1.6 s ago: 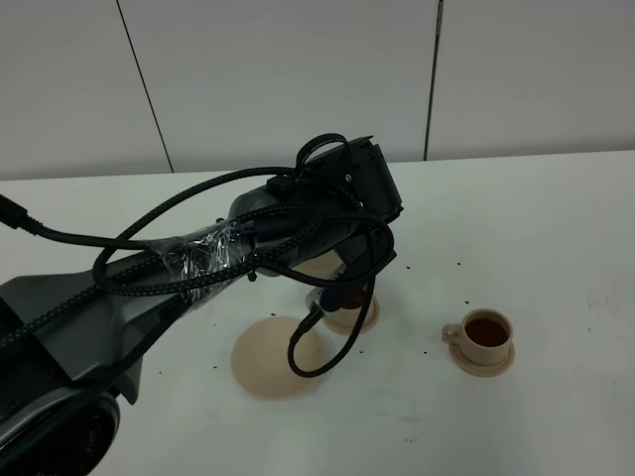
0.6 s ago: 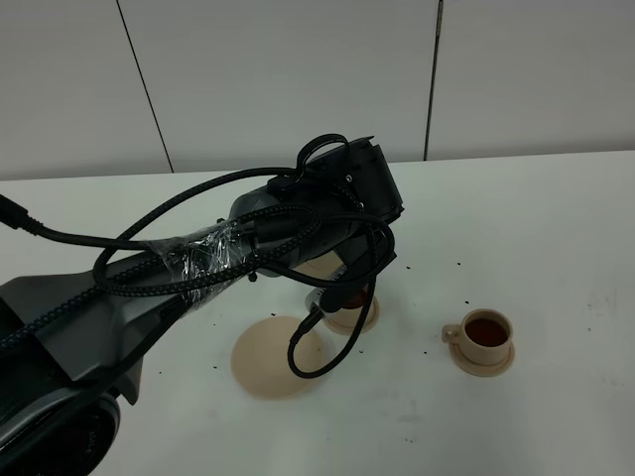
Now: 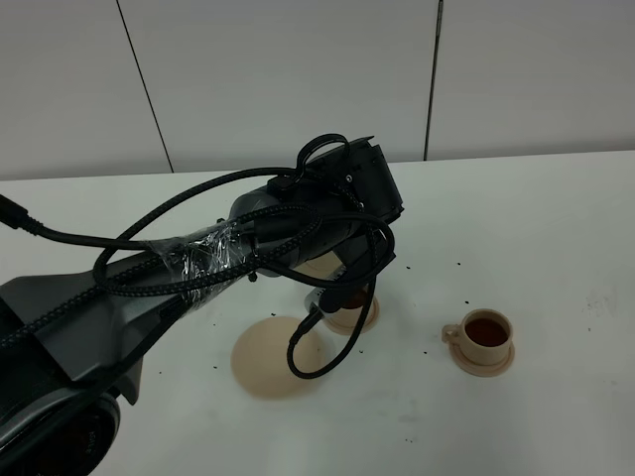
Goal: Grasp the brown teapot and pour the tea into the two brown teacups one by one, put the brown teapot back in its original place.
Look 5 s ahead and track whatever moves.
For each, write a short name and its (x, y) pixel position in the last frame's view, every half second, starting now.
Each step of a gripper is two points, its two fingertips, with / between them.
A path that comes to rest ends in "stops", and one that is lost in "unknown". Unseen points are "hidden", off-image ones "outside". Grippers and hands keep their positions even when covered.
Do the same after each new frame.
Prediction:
brown teapot: (316, 252) (313, 256) (311, 260) (311, 263) (313, 262) (331, 269) (332, 270) (332, 269) (327, 261) (298, 297) (267, 340)
black robot gripper: (272, 268)/(273, 240) (263, 275)/(266, 246) (254, 283)/(260, 252) (262, 296)/(258, 262) (281, 307)/(259, 271) (315, 308)/(285, 284) (319, 308)/(287, 285) (320, 307)/(288, 284) (314, 303)/(281, 281) (284, 344)/(253, 321) (254, 390)/(223, 367)

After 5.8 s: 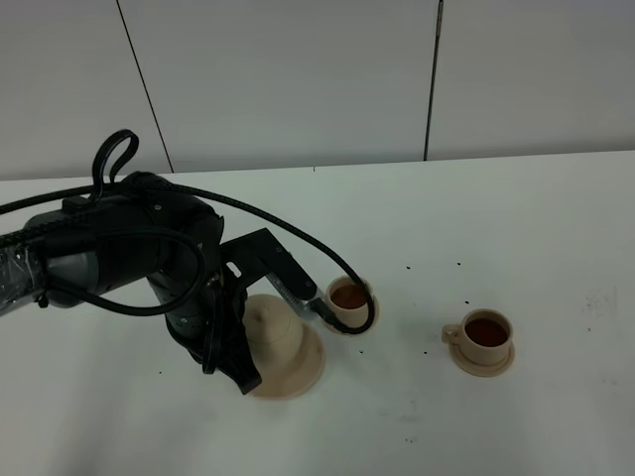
brown teapot: (260, 333) (261, 347) stops
black robot gripper: (250, 388)/(216, 367) (253, 403)/(221, 381) (259, 404)/(226, 382) (259, 403)/(226, 382) (254, 395)/(215, 377) (250, 386)/(205, 372) (163, 376)/(126, 358) (10, 436)/(0, 416) outside outside outside

